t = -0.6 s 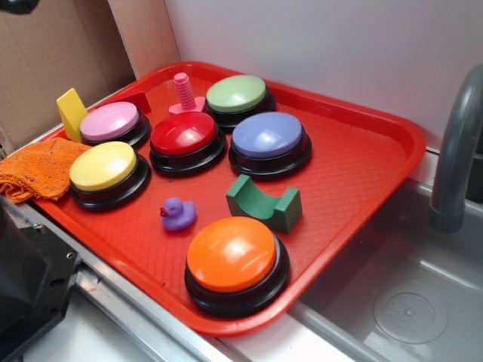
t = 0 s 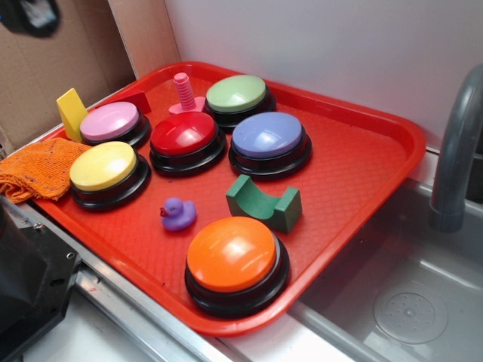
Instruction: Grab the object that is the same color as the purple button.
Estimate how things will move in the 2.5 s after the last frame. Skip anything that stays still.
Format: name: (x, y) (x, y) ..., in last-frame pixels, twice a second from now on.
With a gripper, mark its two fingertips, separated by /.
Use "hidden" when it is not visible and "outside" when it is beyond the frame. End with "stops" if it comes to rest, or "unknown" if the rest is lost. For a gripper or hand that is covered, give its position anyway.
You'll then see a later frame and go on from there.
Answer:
purple rubber duck: (178, 214) (178, 214) (178, 214) (177, 214) (171, 215) (168, 215)
robot's right gripper: (6, 27)/(48, 37) (89, 111)/(144, 123) (123, 173)/(182, 182) (146, 209)/(203, 217) (149, 224)/(206, 227) (157, 227)/(197, 229)

